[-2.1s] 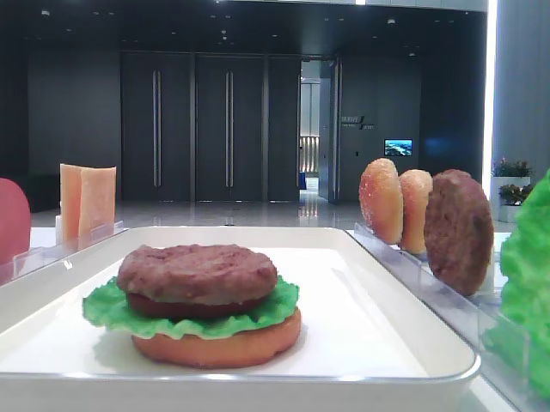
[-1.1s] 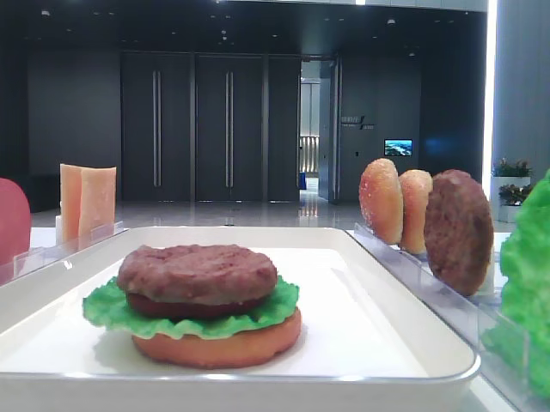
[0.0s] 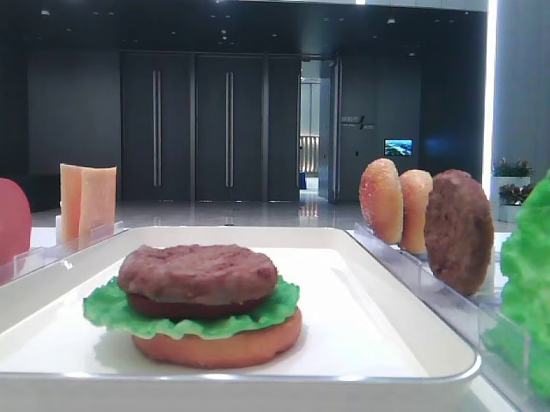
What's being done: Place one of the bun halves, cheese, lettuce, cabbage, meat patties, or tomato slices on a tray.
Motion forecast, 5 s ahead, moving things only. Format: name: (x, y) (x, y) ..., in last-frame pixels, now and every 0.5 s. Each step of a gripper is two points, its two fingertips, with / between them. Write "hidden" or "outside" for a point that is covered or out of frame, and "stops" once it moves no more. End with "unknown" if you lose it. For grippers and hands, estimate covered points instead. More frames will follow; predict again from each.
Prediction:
robot's left gripper: outside outside outside outside outside/(24, 57) (53, 112)/(102, 111) (68, 141)/(117, 140) (79, 160)/(129, 157) (96, 166)/(145, 160) (95, 166)/(144, 161) (96, 182)/(145, 176)

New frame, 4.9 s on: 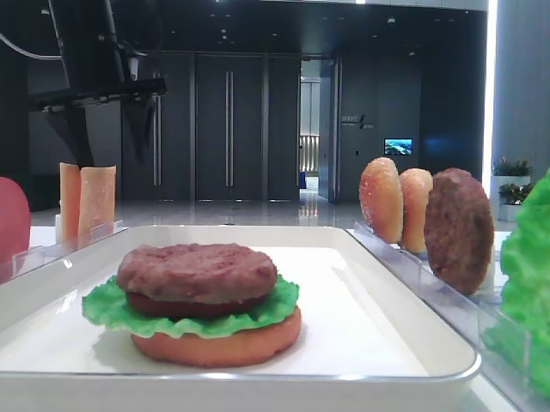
orange cheese slice: (97, 207) (97, 207) (96, 207) (98, 206) (107, 181) (108, 131) (100, 77) (120, 61) (144, 62) (162, 99) (182, 124)
robot's left gripper: (94, 177)/(143, 172) (90, 194)/(136, 190) (91, 193)/(117, 192) (97, 192)/(100, 192) (109, 176)/(112, 176) (117, 114)/(120, 113) (82, 60)/(86, 59) (95, 16)/(99, 13) (132, 19)/(135, 15) (161, 45)/(164, 39) (163, 97)/(166, 92)

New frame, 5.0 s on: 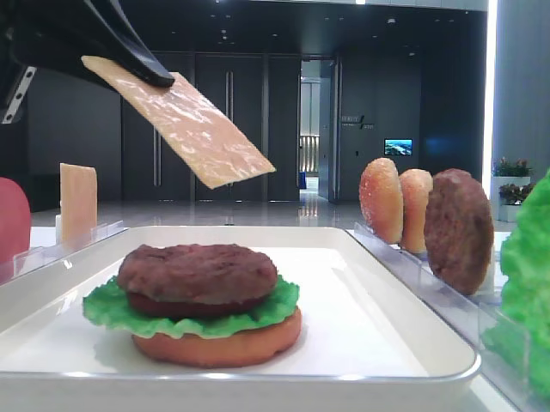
orange cheese slice: (182, 124) (217, 175) (209, 197) (198, 212) (194, 217) (182, 226) (180, 228) (170, 245) (170, 251) stops
robot's left gripper: (163, 97)/(166, 92) (205, 149)/(208, 143) (194, 170)/(197, 166) (179, 190)/(182, 185) (177, 197)/(181, 192) (162, 210)/(166, 205) (160, 213)/(164, 209) (126, 244)/(157, 215) (87, 222)/(145, 175) outside/(3, 103) outside

